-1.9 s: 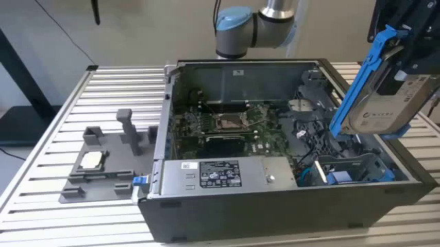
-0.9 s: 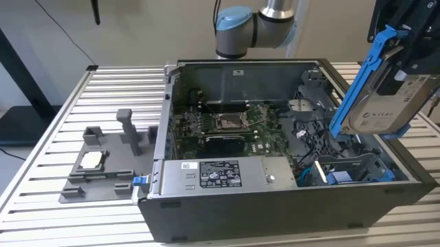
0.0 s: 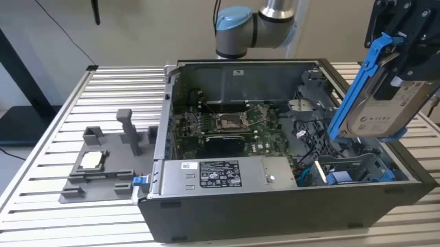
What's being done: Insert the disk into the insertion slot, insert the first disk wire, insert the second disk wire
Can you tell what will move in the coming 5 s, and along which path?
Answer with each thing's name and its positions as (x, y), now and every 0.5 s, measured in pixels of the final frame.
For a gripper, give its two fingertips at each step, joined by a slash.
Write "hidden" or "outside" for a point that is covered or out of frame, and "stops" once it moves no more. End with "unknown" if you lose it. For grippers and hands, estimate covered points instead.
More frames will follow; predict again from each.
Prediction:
hard disk in blue caddy: (389, 94) (387, 98) (386, 102) (384, 106) (382, 110) (380, 114) (378, 116) (377, 119) (376, 121) (374, 124) (373, 126)
gripper: (371, 87)/(381, 97) (369, 91)/(379, 101) (367, 95)/(377, 105) (366, 98)/(375, 108) (364, 102)/(373, 112) (363, 104)/(372, 114) (363, 104)/(372, 115) (361, 107)/(370, 117) (359, 111)/(367, 121) (358, 113)/(366, 124) (357, 116)/(365, 127)

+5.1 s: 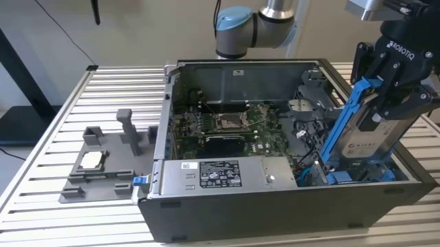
hard disk in blue caddy: (373, 127) (372, 131) (371, 133) (370, 135) (370, 137) (368, 138) (366, 139) (364, 139) stops
gripper: (357, 117)/(365, 127) (357, 121)/(365, 131) (357, 124)/(365, 134) (356, 126)/(364, 136) (356, 128)/(365, 138) (355, 128)/(364, 139) (354, 128)/(362, 139) (352, 128)/(360, 138) (349, 129)/(357, 139) stops

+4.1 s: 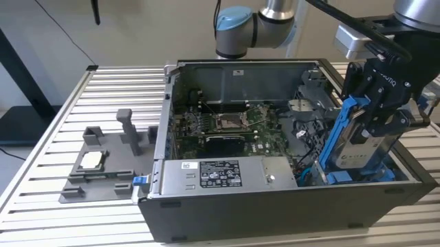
hard disk in blue caddy: (362, 140) (362, 141) (362, 141) (361, 142) (359, 147) (353, 158) (346, 171) (338, 186) stops
gripper: (349, 129)/(356, 140) (349, 130)/(356, 140) (348, 131)/(355, 142) (347, 132)/(354, 143) (346, 132)/(354, 142) (345, 128)/(356, 144) (346, 127)/(357, 143) (347, 124)/(358, 141) (348, 123)/(359, 140) (347, 122)/(358, 138) (352, 121)/(364, 137)

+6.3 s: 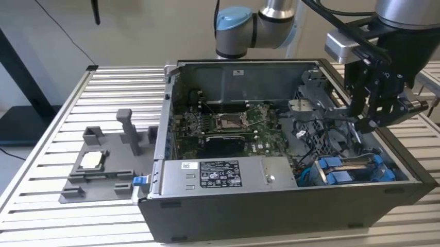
gripper: (353, 115)/(365, 130) (351, 115)/(364, 130) (351, 115)/(365, 130) (353, 117)/(367, 132) (353, 118)/(367, 132) (353, 119)/(366, 132) (357, 123)/(361, 127) stops

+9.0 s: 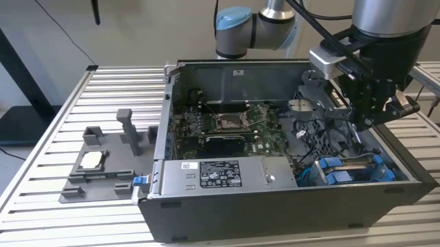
gripper: (356, 121)/(363, 127) (356, 122)/(361, 127) (357, 123)/(360, 126) (356, 123)/(360, 127) (355, 125)/(359, 129) (355, 128)/(359, 132) (355, 130)/(359, 133) (355, 130)/(359, 133) (355, 130)/(359, 134) (354, 130)/(357, 134) (352, 130)/(355, 134)

